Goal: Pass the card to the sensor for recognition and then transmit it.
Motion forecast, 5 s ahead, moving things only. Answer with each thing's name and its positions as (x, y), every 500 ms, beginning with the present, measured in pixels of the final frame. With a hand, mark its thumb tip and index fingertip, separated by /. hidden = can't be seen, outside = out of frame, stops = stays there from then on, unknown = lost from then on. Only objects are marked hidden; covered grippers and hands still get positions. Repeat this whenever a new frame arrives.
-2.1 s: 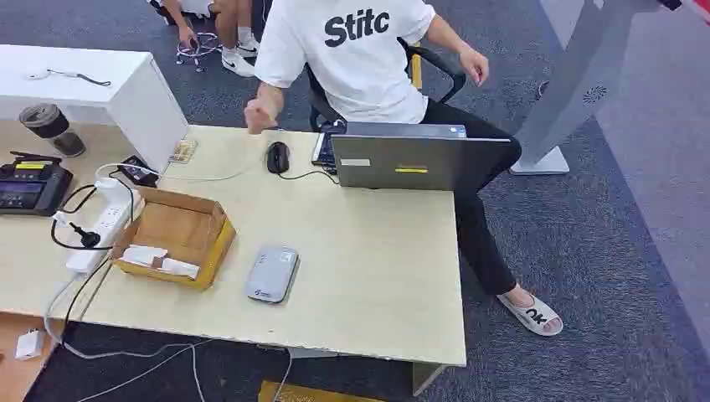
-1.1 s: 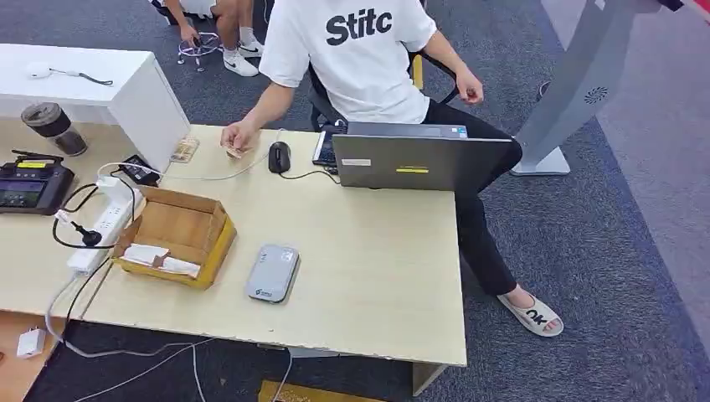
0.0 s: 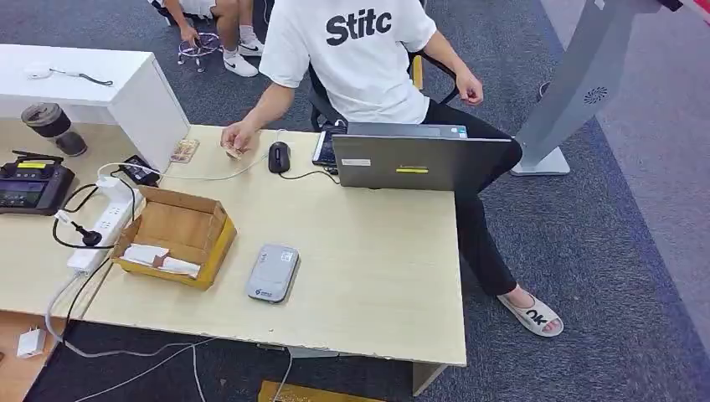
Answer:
tan printed card: (233, 150) (233, 150) (231, 151) (231, 152) (228, 147) (225, 142) (209, 150) (194, 158) (179, 164) (164, 173) (134, 208)
robot hand: outside outside outside outside outside outside outside outside (101, 273)/(17, 235) (115, 262)/(35, 221) (128, 237)/(55, 184)
human hand on the left: (237, 148)/(226, 149) (237, 148)/(229, 153) (236, 148)/(226, 149) (234, 148)/(223, 151) (229, 142)/(218, 144) (224, 137)/(213, 138) (208, 143)/(197, 146) (192, 149)/(181, 154) (177, 156)/(165, 160) (160, 166)/(147, 170) (134, 194)/(119, 197)
human hand on the right: (465, 99)/(473, 101) (464, 98)/(472, 100) (442, 76)/(450, 75) (370, 3)/(374, 0) (373, 4)/(376, 0) (376, 6)/(378, 0) (401, 19)/(407, 12) (426, 33)/(435, 25) (443, 41)/(455, 31) (456, 38)/(473, 33) (464, 36)/(482, 37)

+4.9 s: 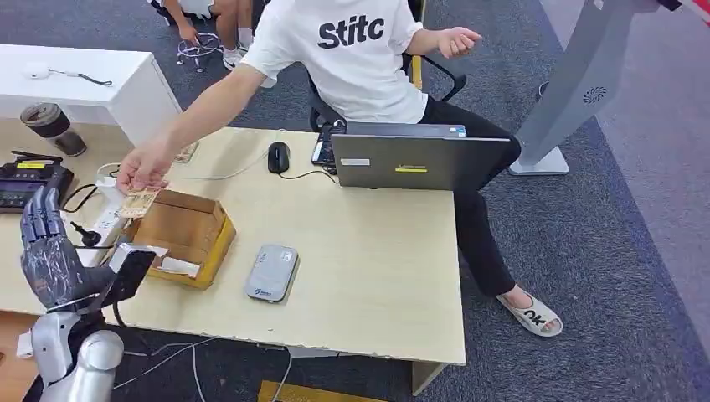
tan printed card: (139, 201) (130, 217) (141, 206) (148, 199) (162, 203) (207, 217) (230, 236) (233, 250) (235, 264) (226, 254) (177, 212)
robot hand: (126, 239)/(53, 189) (134, 228)/(77, 179) (145, 211)/(125, 189) (149, 202)/(145, 194) (163, 206)/(159, 198) (208, 221)/(204, 211) (233, 240)/(230, 230) (236, 254)/(233, 244) (238, 268)/(236, 258) (229, 258)/(227, 248) (174, 217)/(171, 208)
human hand on the left: (138, 188)/(123, 191) (130, 202)/(115, 205) (142, 194)/(126, 193) (162, 183)/(146, 184) (191, 174)/(171, 180) (203, 185)/(178, 188) (200, 190)/(175, 194) stops
human hand on the right: (463, 37)/(480, 38) (467, 34)/(484, 35) (463, 34)/(481, 36) (463, 36)/(481, 38) (471, 50)/(488, 50) (484, 94)/(492, 94) (474, 101)/(481, 105) stops

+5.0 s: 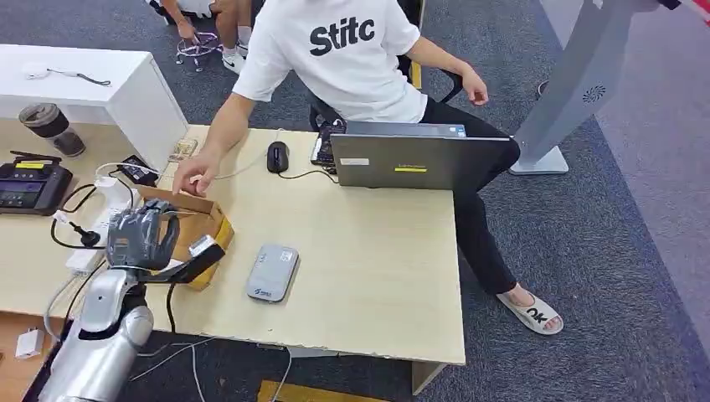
tan printed card: (177, 212) (148, 198) (129, 185) (154, 182) (230, 187) (235, 201) stops
robot hand: (174, 217)/(171, 208) (149, 202)/(145, 192) (130, 190)/(125, 177) (123, 186)/(104, 158) (120, 189)/(69, 121) (133, 198)/(78, 130) (133, 213)/(87, 139) (142, 253)/(111, 175) (142, 287)/(120, 210) (140, 305)/(124, 229) (136, 314)/(124, 242)
human hand on the left: (199, 190)/(174, 194) (161, 188)/(145, 187) (138, 181)/(128, 180) (157, 178)/(151, 182) (215, 181)/(217, 193) (254, 198)/(242, 213) (277, 247)/(264, 258) (224, 169)/(199, 175) (191, 184)/(172, 192) (177, 190)/(163, 197) (179, 188)/(164, 195)

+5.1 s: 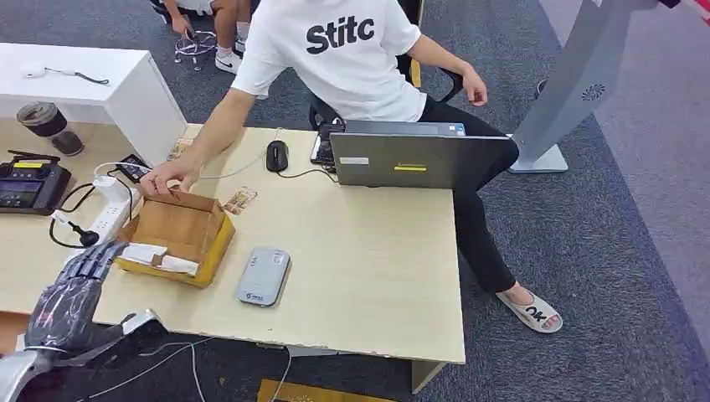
white-backed card: (146, 251) (148, 251) (148, 251) (148, 251) (148, 252) (147, 252) (147, 253) (146, 254) (145, 255) (128, 234) (106, 206)
robot hand: (135, 315)/(124, 244) (124, 303)/(106, 239) (129, 286)/(110, 221) (143, 282)/(127, 220) (160, 283)/(147, 222) (171, 282)/(163, 228) (162, 277)/(160, 246) (153, 271)/(157, 259) (144, 263)/(149, 251) (130, 246)/(138, 236) (108, 218)/(113, 206)
human hand on the left: (180, 188)/(164, 194) (181, 188)/(165, 195) (181, 188)/(165, 195) (181, 188)/(165, 195) (181, 188)/(165, 195) (181, 188)/(164, 196) (180, 189)/(164, 197) (180, 190)/(163, 198) (180, 190)/(163, 198) (179, 189)/(163, 198) (151, 178)/(138, 186)

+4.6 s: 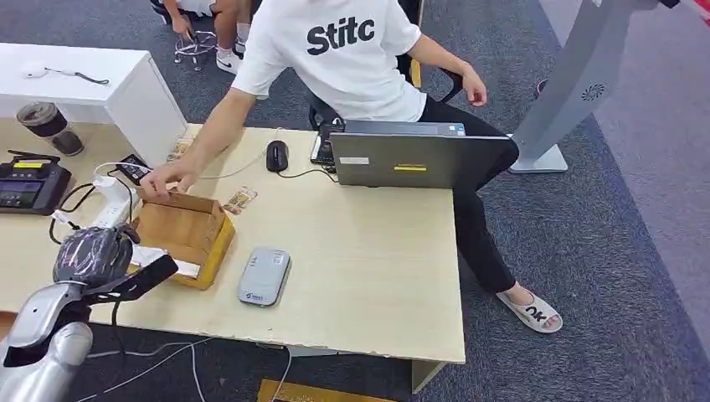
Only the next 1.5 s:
white-backed card: (123, 229) (102, 201) (81, 172) (60, 144)
robot hand: (126, 242)/(135, 233) (104, 212)/(107, 199) (81, 181)/(78, 164) (58, 151)/(50, 130)
human hand on the left: (179, 189)/(163, 198) (144, 175)/(132, 184) (110, 161)/(100, 170) (75, 148)/(69, 155)

